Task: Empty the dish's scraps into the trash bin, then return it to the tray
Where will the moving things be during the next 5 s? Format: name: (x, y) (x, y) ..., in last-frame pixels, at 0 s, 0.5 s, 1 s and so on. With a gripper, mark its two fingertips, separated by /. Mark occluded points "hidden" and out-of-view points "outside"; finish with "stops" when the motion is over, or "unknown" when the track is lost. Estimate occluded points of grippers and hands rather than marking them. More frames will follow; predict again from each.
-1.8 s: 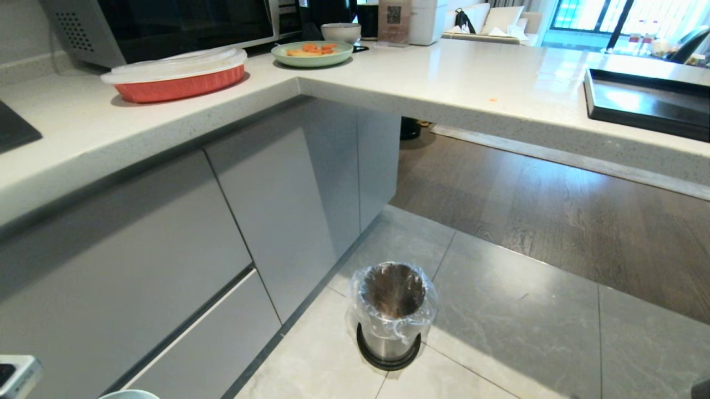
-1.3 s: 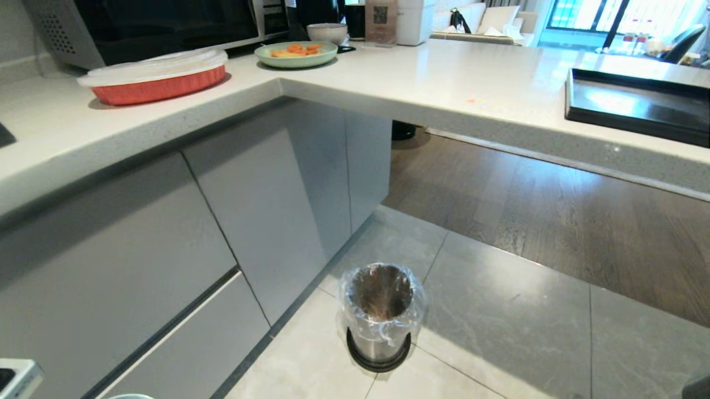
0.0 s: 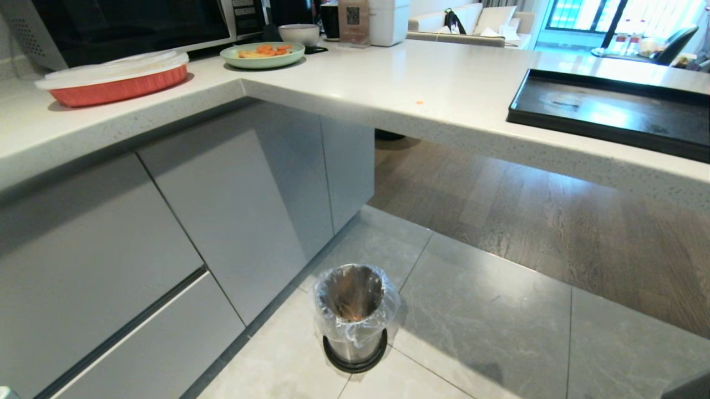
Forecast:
light blue bowl: hidden hidden hidden hidden hidden hidden hidden (114, 376) (158, 305) (203, 287) (253, 274)
robot's left gripper: outside outside outside outside outside outside outside (65, 389)/(67, 389) (129, 294)/(130, 294) (174, 275)/(175, 276) (230, 264)/(231, 264)

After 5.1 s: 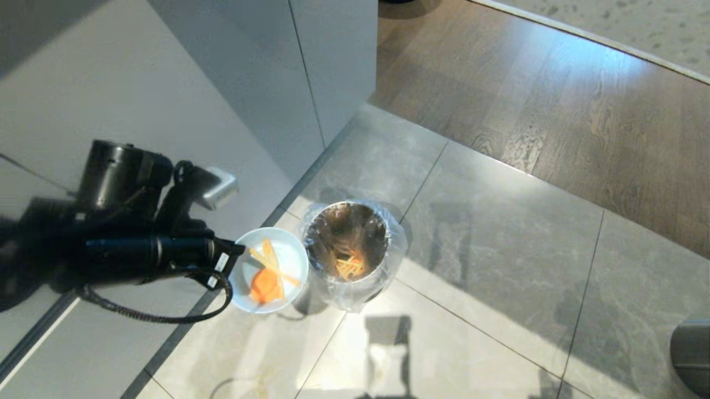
light blue bowl: (266, 270) (303, 239) (341, 191) (349, 163) (350, 166) (350, 176) (350, 180) (348, 174) (347, 168) (345, 161) (343, 154)
robot's left gripper: (243, 251)/(244, 252) (291, 209)/(292, 210) (328, 167)/(329, 168) (336, 143)/(337, 144) (324, 154)/(325, 156) (324, 164)/(325, 165) (340, 159)/(341, 160) (341, 152)/(342, 153) (338, 151)/(339, 152) (333, 130)/(333, 132) (336, 133)/(337, 134)

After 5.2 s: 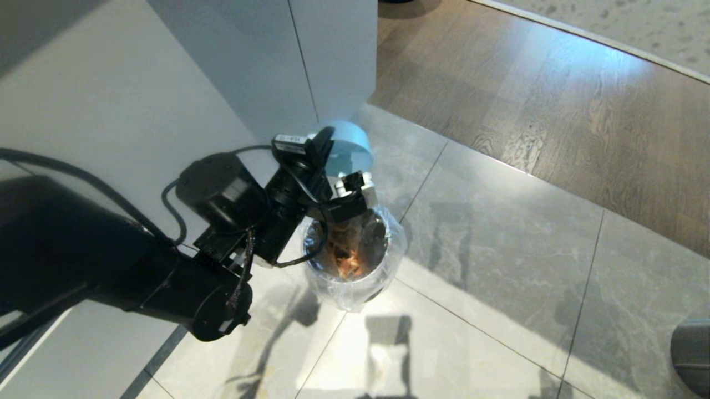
light blue bowl: (343, 151) (289, 177) (222, 239) (171, 301) (160, 357) (162, 391) (138, 389) (120, 389) (109, 389) (104, 389) (103, 389)
robot's left gripper: (335, 132)/(335, 134) (275, 136)/(275, 137) (205, 217)/(206, 218) (131, 282)/(133, 283) (117, 349)/(119, 350) outside outside outside outside outside outside

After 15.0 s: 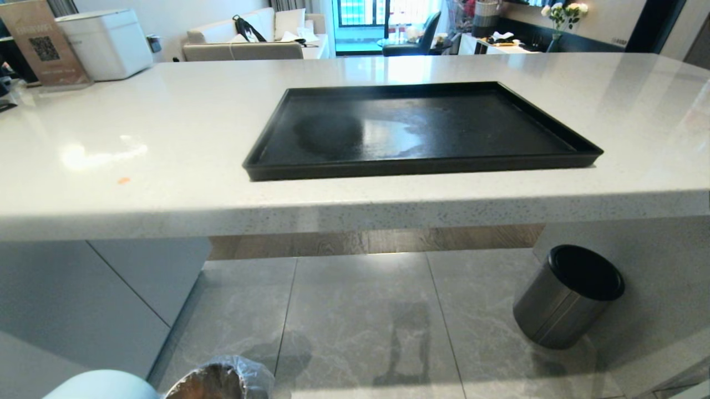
light blue bowl: (103, 389) (103, 389) (103, 389) (103, 389) (103, 389) (103, 389) (103, 389) (103, 389) (103, 389) (97, 388) (69, 386)

